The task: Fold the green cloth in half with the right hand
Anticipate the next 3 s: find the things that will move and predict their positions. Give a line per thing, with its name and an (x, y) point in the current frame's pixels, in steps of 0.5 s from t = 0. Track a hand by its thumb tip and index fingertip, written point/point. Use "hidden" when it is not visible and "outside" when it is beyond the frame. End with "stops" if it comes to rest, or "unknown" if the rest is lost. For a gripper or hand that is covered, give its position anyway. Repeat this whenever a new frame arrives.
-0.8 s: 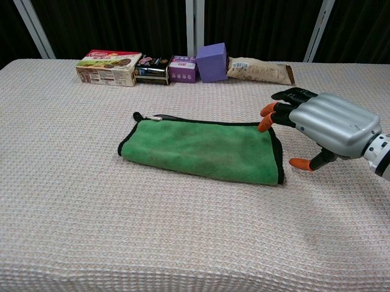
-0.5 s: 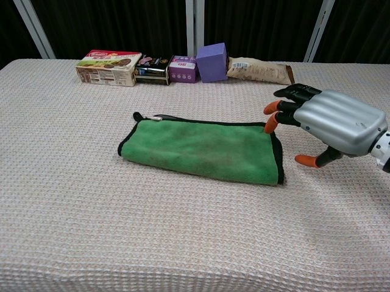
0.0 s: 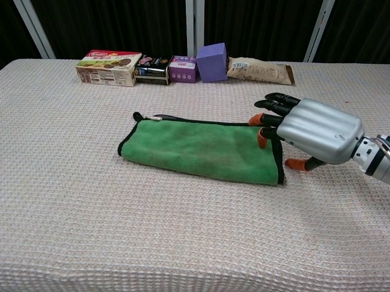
green cloth with black trim: (204, 150) (204, 150) (235, 148) (252, 153) (227, 150) (222, 149) (222, 148)
five-fingered robot hand: (286, 162)/(262, 147) (275, 158)/(262, 152) (312, 142)/(297, 136) (308, 122)/(291, 120) (218, 125)/(205, 125) (213, 133)/(162, 94) (347, 93)/(315, 25)

